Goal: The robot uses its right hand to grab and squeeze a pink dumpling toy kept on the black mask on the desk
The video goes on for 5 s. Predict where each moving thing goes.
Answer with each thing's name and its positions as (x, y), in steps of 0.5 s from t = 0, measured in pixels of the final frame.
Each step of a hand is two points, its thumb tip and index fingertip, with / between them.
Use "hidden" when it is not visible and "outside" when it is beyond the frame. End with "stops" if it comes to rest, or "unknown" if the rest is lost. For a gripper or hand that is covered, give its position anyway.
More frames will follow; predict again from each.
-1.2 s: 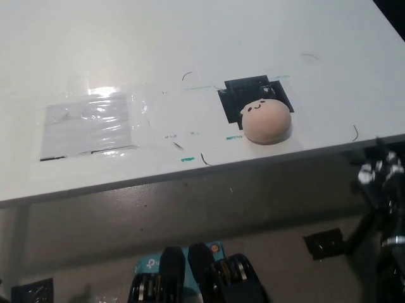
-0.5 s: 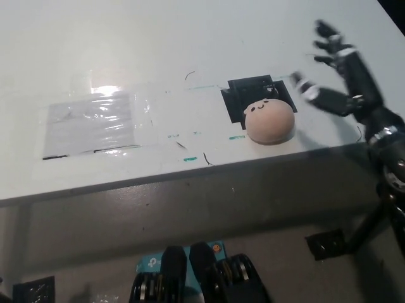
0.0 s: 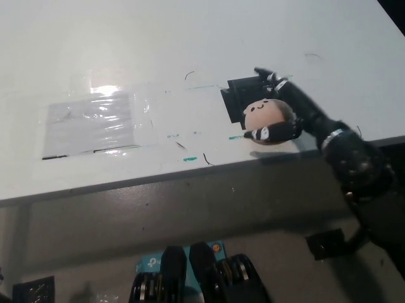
pink dumpling toy: (270, 121) (277, 110) (268, 112) (258, 120) (264, 108) (264, 102) (262, 108) (260, 113) (259, 117) (258, 122) (249, 130)
right robot hand: (245, 135)/(256, 69) (256, 134)/(265, 80) (256, 127)/(263, 88) (241, 129)/(249, 102) (252, 122)/(258, 90) (253, 117)/(259, 84) (246, 121)/(251, 81) (241, 127)/(243, 74) (247, 127)/(252, 65) (281, 100)/(295, 38) (336, 113)/(354, 67)

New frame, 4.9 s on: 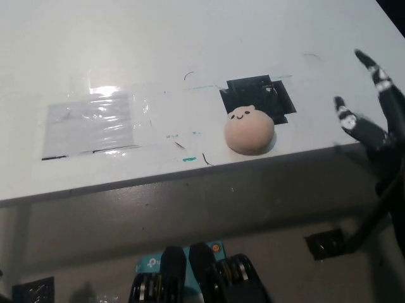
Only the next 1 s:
right robot hand: (337, 98)/(356, 51) (331, 169)/(345, 131) (340, 188)/(352, 152)

